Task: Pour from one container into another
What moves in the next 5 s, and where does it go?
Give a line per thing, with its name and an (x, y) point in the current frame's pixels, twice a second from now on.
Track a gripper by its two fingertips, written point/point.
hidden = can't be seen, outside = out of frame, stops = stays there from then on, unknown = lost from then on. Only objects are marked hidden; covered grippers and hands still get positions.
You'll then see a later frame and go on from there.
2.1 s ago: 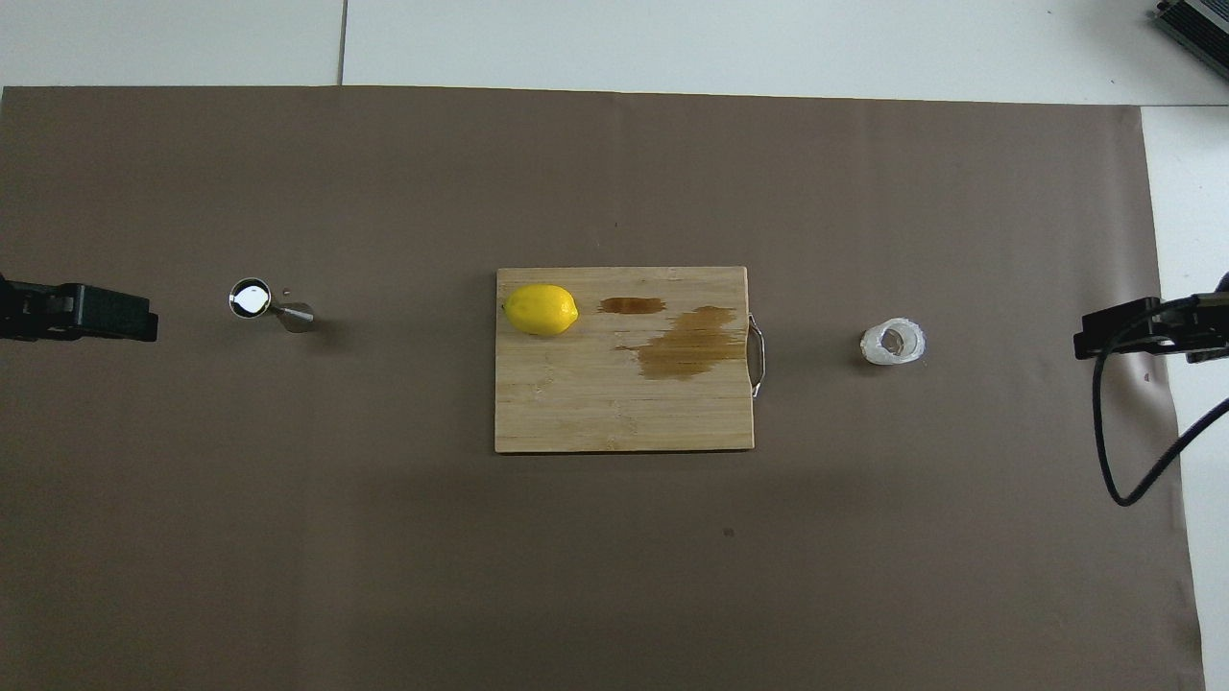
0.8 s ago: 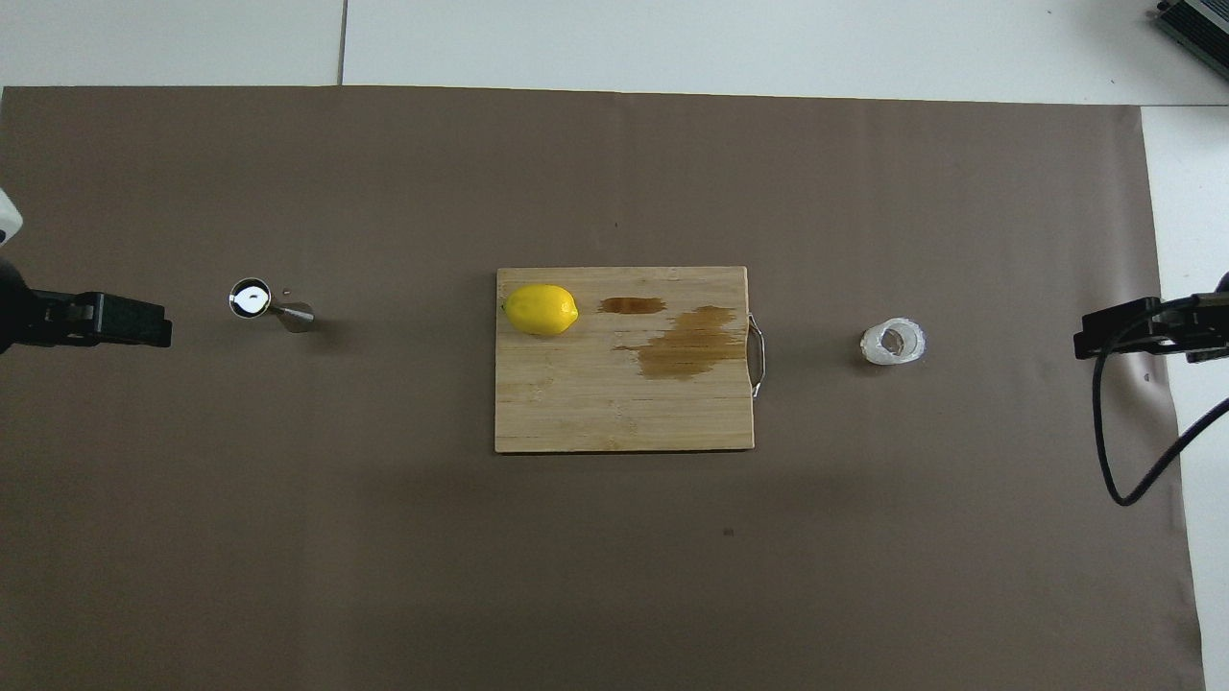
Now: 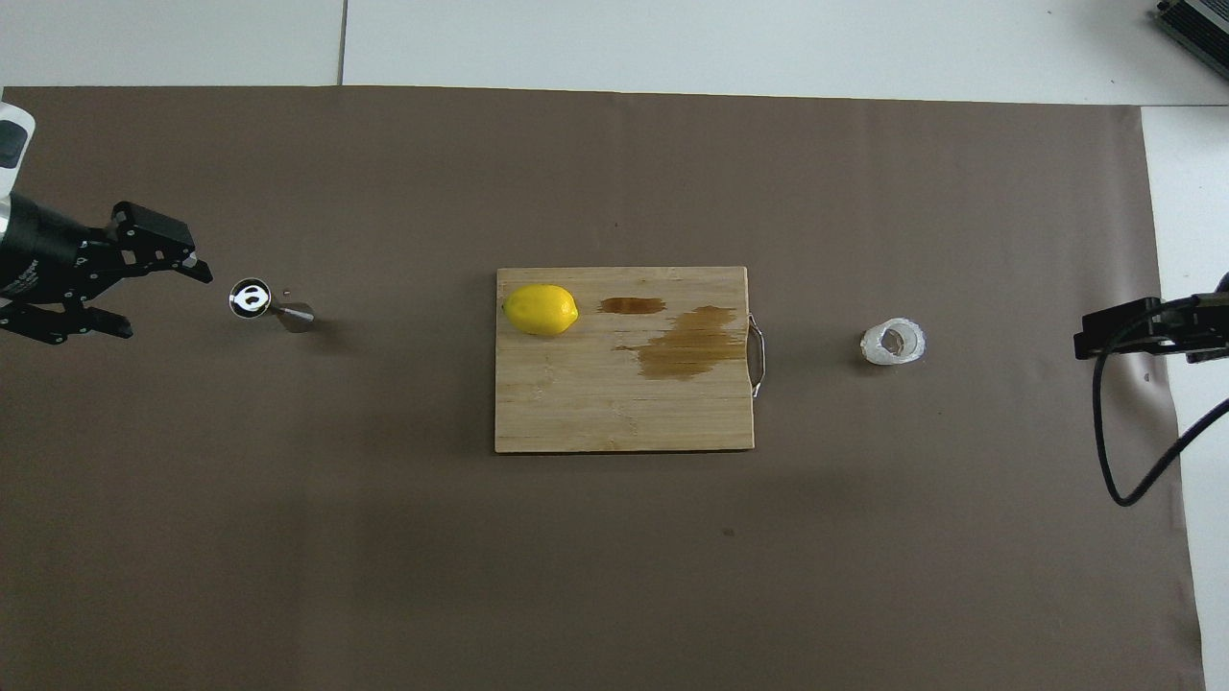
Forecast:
robot's left gripper: (205, 286)/(126, 331) (197, 255)/(155, 331) (180, 266)/(167, 347) (185, 277)/(194, 353) (208, 295)/(224, 365) (220, 294)/(242, 359) (222, 281)/(249, 343) (229, 275)/(257, 337) stops

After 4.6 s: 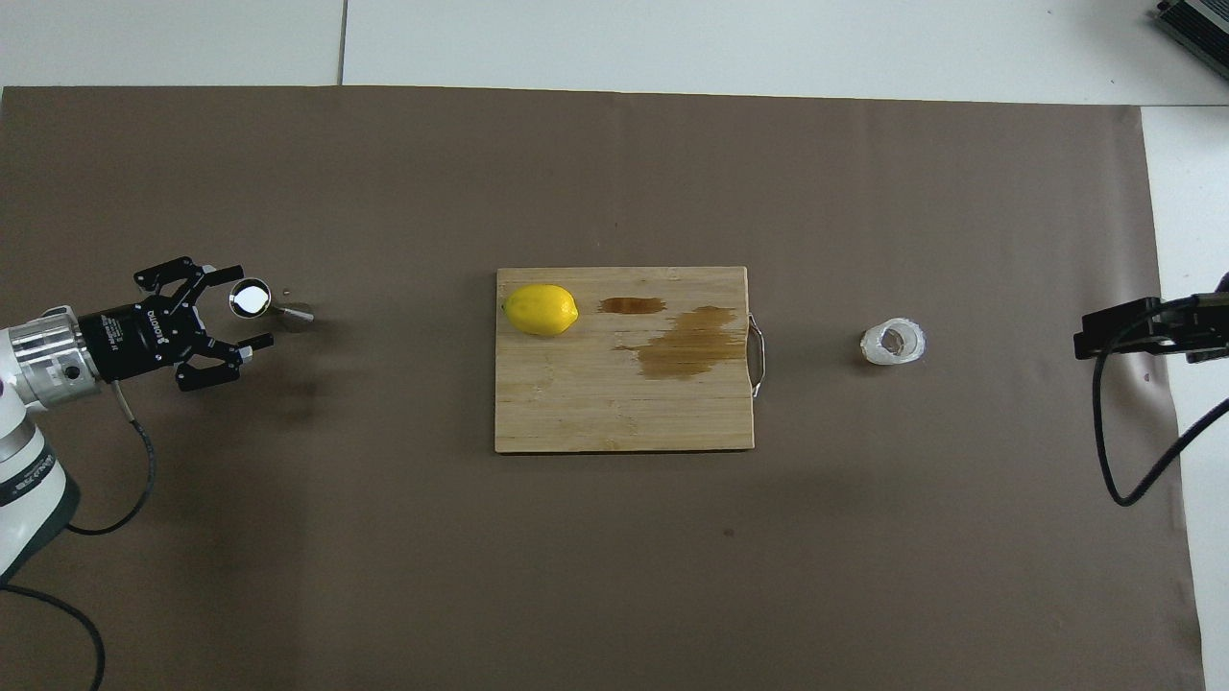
steel jigger: (271, 305) (271, 305) (271, 305) (271, 302) (276, 296) (300, 282) (380, 275) (479, 273) (519, 276) (620, 318) (668, 334)
robot's left gripper: (235, 276)/(264, 337) (234, 273)/(264, 332) (240, 276)/(266, 325) (250, 283)/(266, 315) (250, 283)/(266, 314) (279, 262)/(294, 295) (353, 250)/(367, 286) (455, 251)/(470, 287) (540, 257)/(560, 292) (606, 297)/(631, 329) (670, 308)/(694, 340)

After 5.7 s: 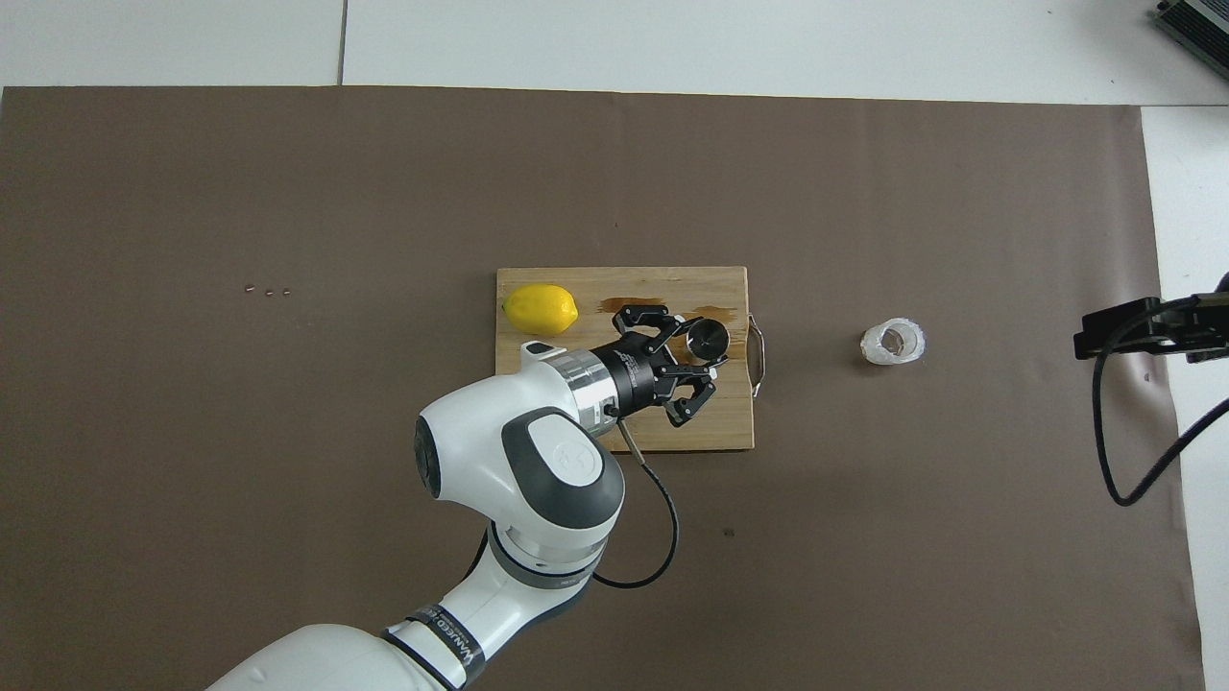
robot's left gripper: (690, 318)/(711, 351) (690, 322)/(711, 355) (690, 322)/(710, 355) (690, 323)/(710, 355) (690, 322)/(710, 356) (687, 319)/(712, 359) (681, 308)/(714, 367) (681, 301)/(718, 367) (659, 266)/(691, 341) (556, 262)/(556, 344) (454, 276)/(433, 354)
robot's right gripper: (1189, 349)/(1084, 346) (1189, 349)/(1084, 346) (1189, 351)/(1084, 348) (1184, 347)/(1083, 359) (1147, 313)/(1067, 361) (1136, 305)/(1075, 368) (1103, 300)/(1058, 369) (1032, 288)/(1008, 357) (973, 282)/(961, 349) (918, 307)/(914, 372) (880, 312)/(878, 375)

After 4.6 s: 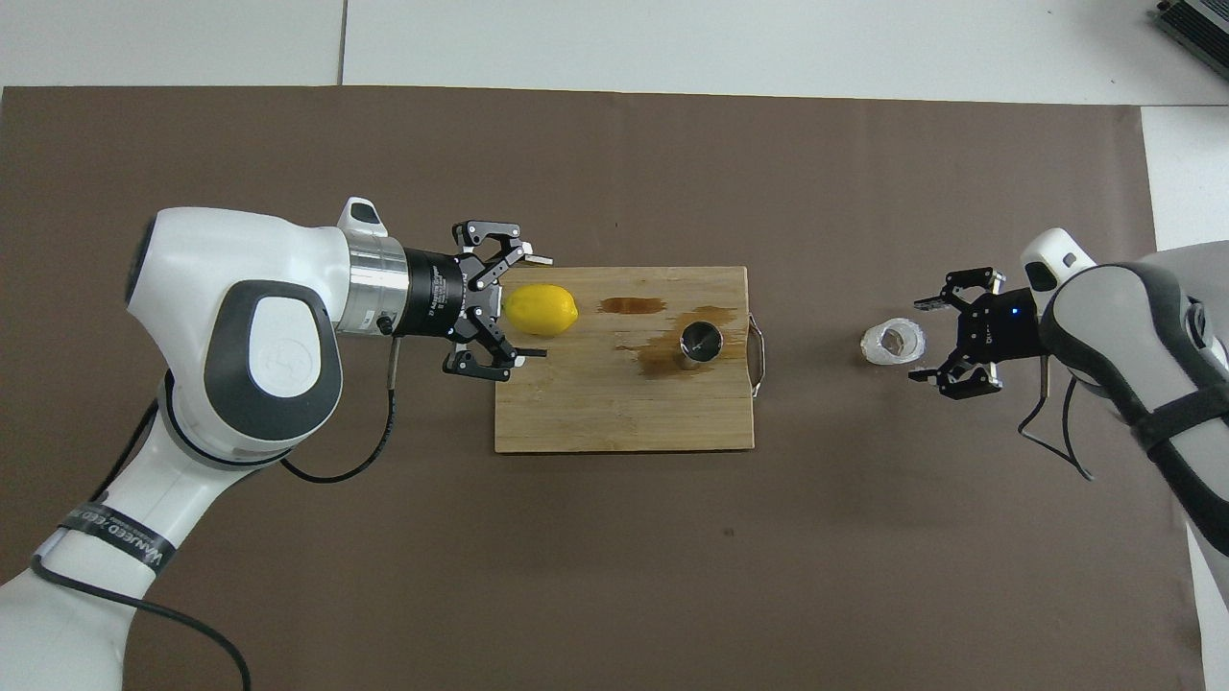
small clear glass: (893, 342) (893, 342) (893, 342) (891, 338) (882, 334) (829, 315) (814, 309) (802, 308) (772, 310) (753, 319) hidden
robot's left gripper: (537, 264)/(534, 345) (447, 276)/(424, 354) (364, 247)/(325, 319) (243, 246)/(182, 299) (171, 262)/(85, 286) (126, 270)/(25, 275) (117, 303)/(10, 299) (133, 315)/(28, 314) (124, 332)/(9, 325) stops
robot's right gripper: (911, 311)/(908, 375) (878, 312)/(877, 375) (879, 311)/(879, 374) (873, 324)/(873, 358) (845, 313)/(845, 348) (818, 302)/(818, 339) (804, 292)/(803, 330) (776, 293)/(776, 332) (777, 291)/(778, 331) (756, 295)/(761, 336) (744, 290)/(751, 331)

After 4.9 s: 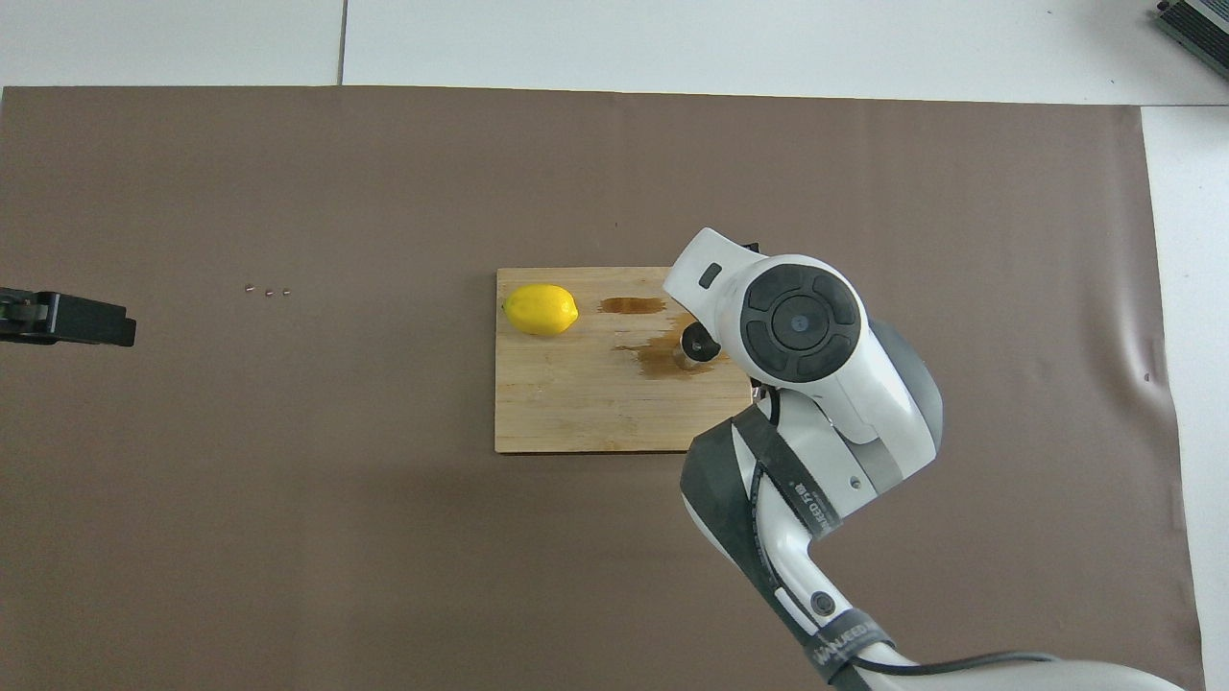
small clear glass: hidden hidden (763, 296) (756, 302) (753, 305) (747, 311) (748, 312) (750, 315) (751, 317) hidden (860, 297)
robot's right gripper: (743, 291)/(749, 332) (752, 279)/(762, 320) (755, 275)/(765, 315) (741, 280)/(753, 319) (735, 280)/(749, 319) (731, 288)/(746, 325) (732, 286)/(748, 324) (739, 294)/(747, 333) (753, 299)/(751, 340) (805, 283)/(795, 323) (878, 284)/(869, 322)

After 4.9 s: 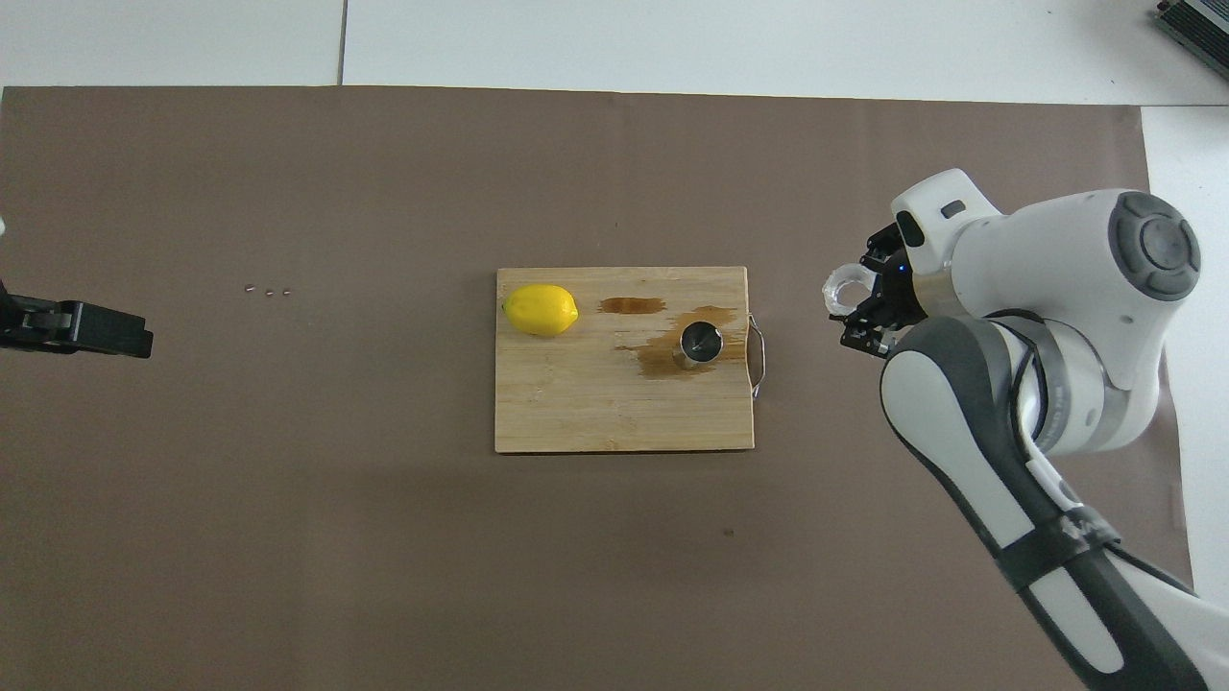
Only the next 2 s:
small clear glass: (849, 292) (892, 312) (887, 327) stops
robot's right gripper: (860, 280)/(850, 318) (881, 299)/(874, 334) (872, 316)/(868, 350) (881, 293)/(872, 357) (907, 291)/(886, 356)

